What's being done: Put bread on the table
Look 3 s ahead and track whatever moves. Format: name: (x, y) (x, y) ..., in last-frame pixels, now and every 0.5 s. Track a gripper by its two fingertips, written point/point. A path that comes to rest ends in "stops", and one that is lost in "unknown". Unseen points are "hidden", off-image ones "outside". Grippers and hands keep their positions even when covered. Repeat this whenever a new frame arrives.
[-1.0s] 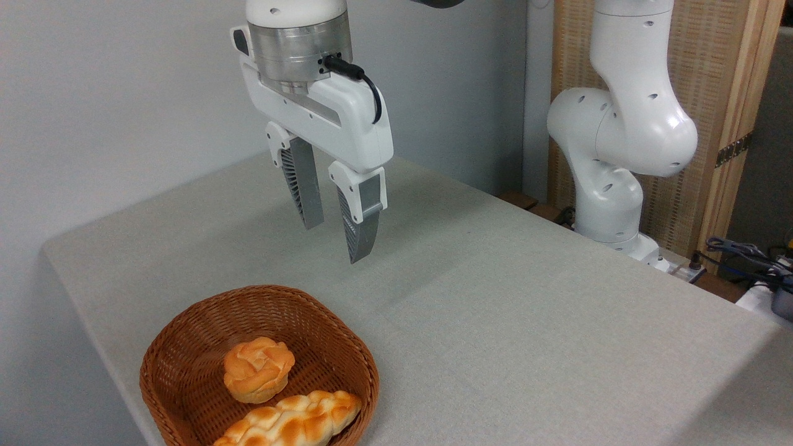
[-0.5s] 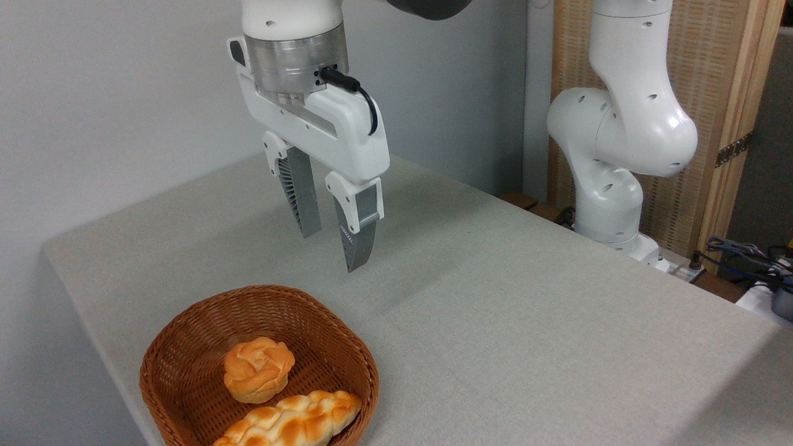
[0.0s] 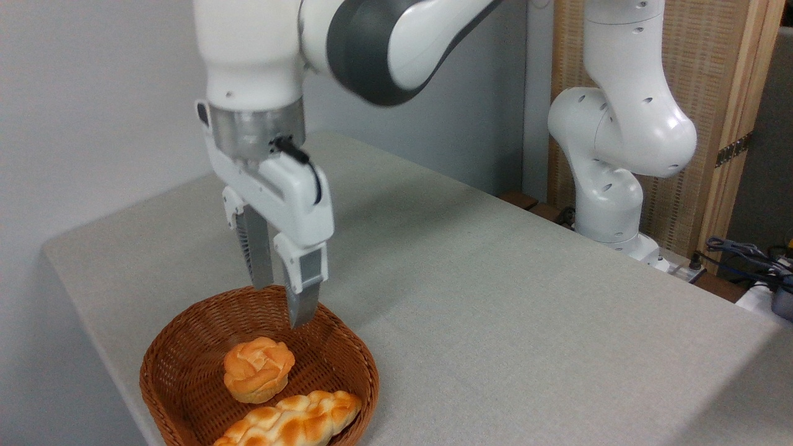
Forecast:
round orange bread bun: (259, 369) (259, 369) (258, 369) (257, 368) (242, 336) (336, 260) (358, 285)
robot gripper: (261, 289)/(300, 326) (237, 328)/(260, 364) (243, 337)/(260, 364) (250, 345)/(260, 364) (237, 313)/(245, 331) (328, 243)/(337, 258) (347, 268)/(357, 282)

